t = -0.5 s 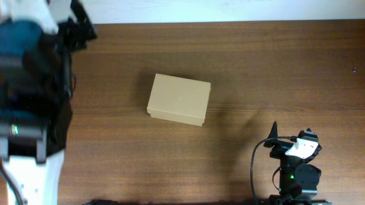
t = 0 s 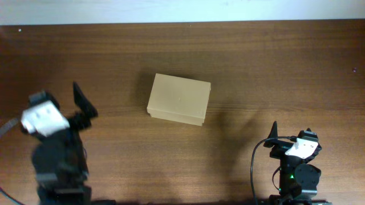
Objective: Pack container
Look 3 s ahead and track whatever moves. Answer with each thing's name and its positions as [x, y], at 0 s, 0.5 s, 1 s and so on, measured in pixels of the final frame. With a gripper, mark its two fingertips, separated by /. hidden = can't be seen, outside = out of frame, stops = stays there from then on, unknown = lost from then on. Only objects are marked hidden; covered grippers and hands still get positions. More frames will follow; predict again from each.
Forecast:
robot's left gripper: [38, 104]/[76, 88] [65, 128]/[98, 118] [76, 130]/[107, 122] [80, 132]/[111, 124] stops

